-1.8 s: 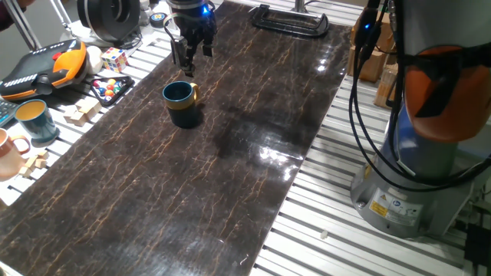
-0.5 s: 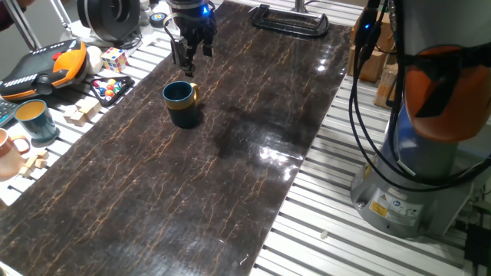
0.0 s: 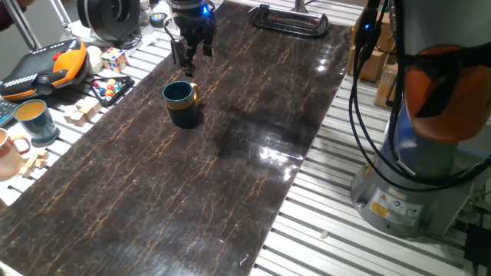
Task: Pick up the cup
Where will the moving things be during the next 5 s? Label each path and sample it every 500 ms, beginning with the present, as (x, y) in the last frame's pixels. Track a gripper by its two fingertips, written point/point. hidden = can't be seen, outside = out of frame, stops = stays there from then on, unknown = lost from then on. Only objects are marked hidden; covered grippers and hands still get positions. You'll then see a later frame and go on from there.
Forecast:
black two-finger gripper: (189, 76)/(208, 56) (189, 76)/(207, 57) (192, 75)/(206, 61) (196, 74)/(203, 67) (199, 73)/(204, 70) (200, 73)/(204, 71) (203, 73)/(208, 71) (204, 72)/(209, 71) (204, 71)/(209, 72) stops

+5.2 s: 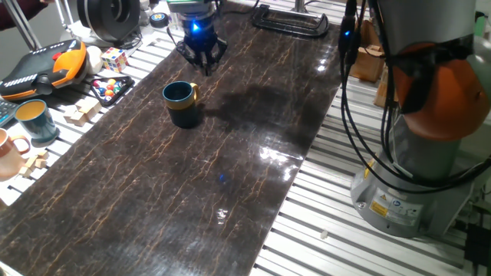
black two-finger gripper: (199, 71)/(207, 76) (198, 71)/(206, 76) (195, 71)/(204, 75) (190, 69)/(200, 74) (191, 69)/(200, 74) (190, 74)/(204, 78) (190, 78)/(204, 83) (189, 82)/(202, 87) (189, 85)/(202, 91) (191, 88)/(200, 92) (194, 88)/(198, 91)

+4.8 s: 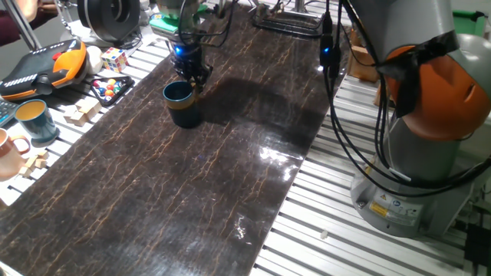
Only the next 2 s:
dark teal mug with yellow band and handle: (182, 103) (183, 101) (182, 96) (176, 84) (174, 79)
black two-finger gripper: (193, 89)/(198, 92) (194, 86)/(199, 89) (194, 79)/(199, 83) (189, 67)/(194, 71) (188, 63)/(193, 66)

